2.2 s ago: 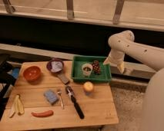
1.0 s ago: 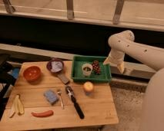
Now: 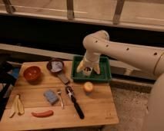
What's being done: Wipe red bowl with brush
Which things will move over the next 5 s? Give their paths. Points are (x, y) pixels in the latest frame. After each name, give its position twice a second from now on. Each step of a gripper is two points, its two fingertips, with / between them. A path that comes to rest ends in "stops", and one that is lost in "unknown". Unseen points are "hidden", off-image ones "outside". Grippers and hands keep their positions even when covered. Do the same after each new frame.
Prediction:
robot's right gripper: (80, 71)/(99, 73) (74, 77)/(92, 76) (69, 79)/(87, 76) (58, 85)/(75, 80) (59, 89)/(76, 84) (60, 91)/(77, 87) (62, 95)/(79, 92) (63, 98)/(79, 96) (64, 100)/(80, 98) (66, 103)/(82, 101) (72, 103)/(79, 102)

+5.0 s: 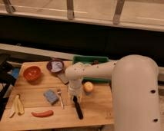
black-handled dish brush: (76, 102) (75, 98) (74, 87) (67, 78) (59, 71) (56, 70) (47, 70) (37, 72) (35, 75) (34, 77) (34, 78)
robot's right gripper: (72, 103)/(79, 102) (75, 97)/(76, 97) (75, 87)/(76, 87) (67, 76)/(68, 76) (60, 71)/(61, 71) (59, 70)/(60, 70) (47, 69)/(48, 68) (35, 74)/(36, 73) (34, 75)/(35, 74) (34, 78)/(35, 77) (34, 78)/(35, 77)

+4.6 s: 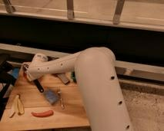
black-handled dish brush: (33, 78) (34, 77) (36, 77) (38, 76) (40, 75) (40, 75) (40, 75) (38, 73) (36, 72) (36, 73) (35, 73)
robot's right gripper: (34, 78)/(35, 77) (34, 78)/(35, 77) (37, 76)/(38, 75) (39, 75)/(40, 75) (40, 76)/(41, 75) (40, 76)/(41, 76) (40, 76)/(41, 76) (39, 74)/(40, 74) (38, 74)/(39, 73) (40, 77)/(40, 76) (41, 71)/(42, 71)

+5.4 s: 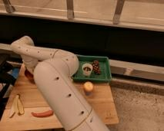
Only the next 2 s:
black-handled dish brush: (34, 73) (37, 75) (36, 73) (37, 72) (40, 72)
robot's right gripper: (37, 72)/(38, 72) (38, 76)/(39, 75) (37, 75)/(38, 74) (33, 73)/(34, 72) (40, 74)/(40, 73)

